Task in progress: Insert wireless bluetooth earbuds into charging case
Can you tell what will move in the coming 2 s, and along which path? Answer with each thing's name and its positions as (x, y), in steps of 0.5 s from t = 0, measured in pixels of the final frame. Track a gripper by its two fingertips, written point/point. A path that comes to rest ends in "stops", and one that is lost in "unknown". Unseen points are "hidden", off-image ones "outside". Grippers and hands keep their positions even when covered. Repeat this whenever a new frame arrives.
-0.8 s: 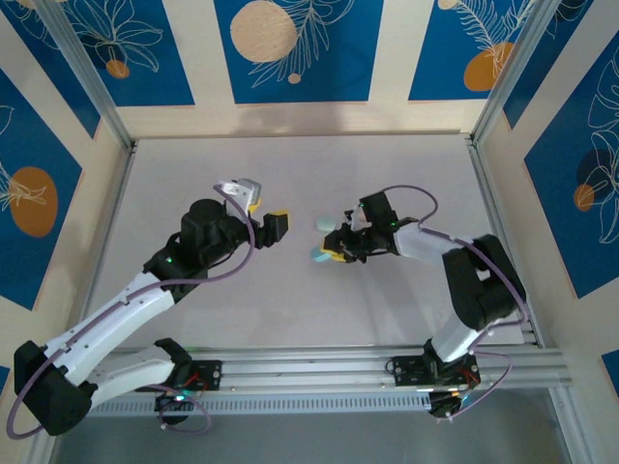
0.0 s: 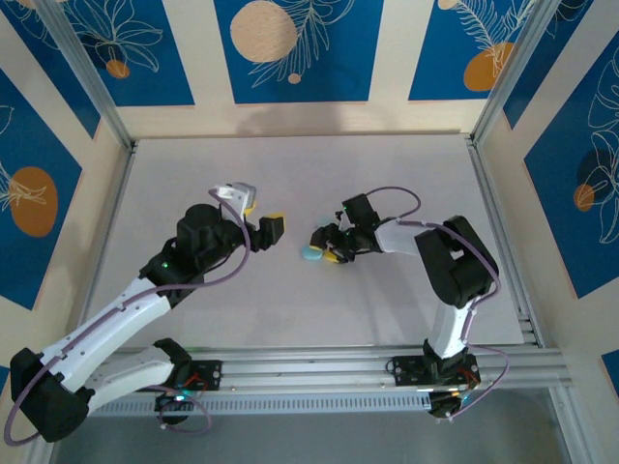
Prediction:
robot's left gripper: (254, 202)/(280, 212) (243, 202)/(276, 213) (196, 214)/(232, 215) (182, 219)/(218, 221) (189, 219)/(223, 223)
robot's right gripper: (317, 241)/(330, 249) (377, 201)/(398, 210) (417, 230)/(449, 236) (401, 216)/(428, 217) (400, 215)/(432, 217)

